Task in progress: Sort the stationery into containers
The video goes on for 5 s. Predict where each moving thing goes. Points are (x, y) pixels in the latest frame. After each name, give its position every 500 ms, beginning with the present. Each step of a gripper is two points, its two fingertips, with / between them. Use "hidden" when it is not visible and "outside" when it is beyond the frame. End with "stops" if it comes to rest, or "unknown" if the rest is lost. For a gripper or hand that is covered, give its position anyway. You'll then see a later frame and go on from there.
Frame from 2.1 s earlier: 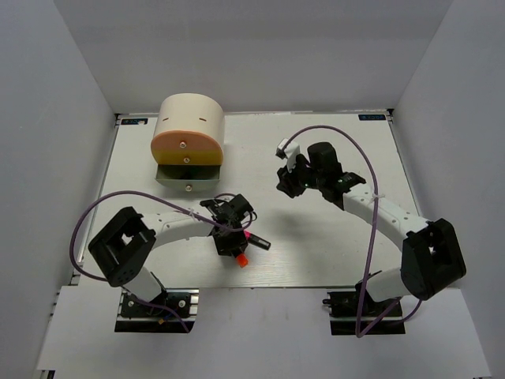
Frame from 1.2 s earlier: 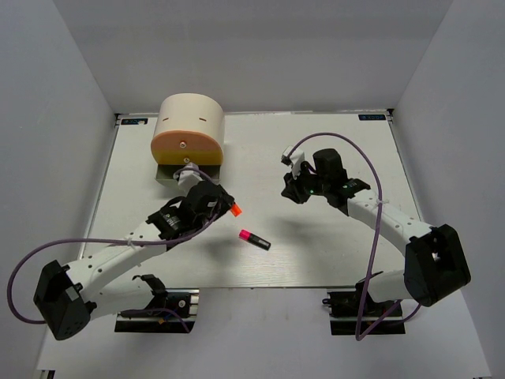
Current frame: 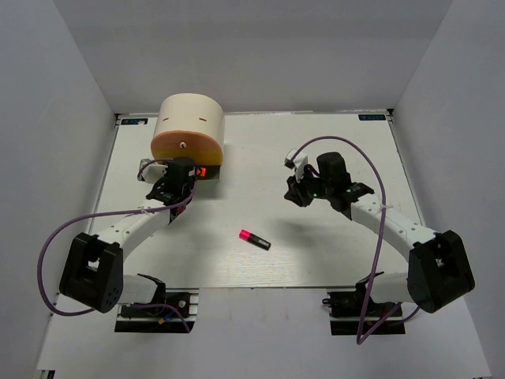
pink-capped black highlighter: (255, 240) (255, 240) (255, 240) (255, 240) (255, 239) (256, 236) (244, 215) (209, 172) (195, 169) (189, 172) (183, 174)
robot's left gripper: (188, 172)/(189, 165) (187, 174)/(190, 162) (189, 178)/(197, 158) (184, 224)/(199, 206) (177, 246)/(193, 226) (176, 249)/(192, 230) (177, 251)/(193, 231) (177, 250)/(193, 230) (178, 248)/(193, 229) (179, 248)/(194, 229) (183, 241)/(198, 225)
robot's right gripper: (285, 196)/(287, 192) (284, 198)/(287, 193) (273, 219)/(276, 207) (260, 234)/(264, 220) (251, 242)/(257, 225) (254, 235)/(256, 229) (239, 210)/(241, 202) (209, 176)/(210, 168) (197, 171)/(198, 163) (195, 173)/(197, 160) (211, 178)/(211, 176)

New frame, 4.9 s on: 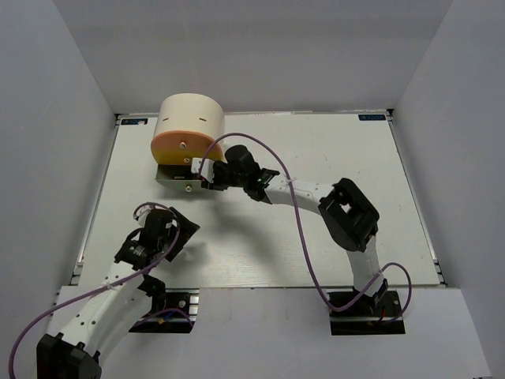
robot's left gripper: (182, 245)/(197, 227) (188, 233)/(201, 221) (188, 215)/(201, 204) (185, 203)/(198, 193) (190, 192)/(205, 182) (189, 186)/(202, 174) (189, 181)/(200, 168) (189, 181)/(200, 167) (187, 199)/(201, 184) (191, 204)/(208, 192) (184, 198)/(204, 189)
robot's right gripper: (203, 180)/(204, 170) (231, 179)/(231, 179) (253, 209)/(254, 206) (262, 210)/(265, 203) (268, 206)/(272, 198) (270, 205)/(275, 197) (272, 206)/(277, 197) (272, 205)/(278, 197) (267, 184)/(274, 173) (266, 175)/(280, 156) (284, 176)/(303, 162)

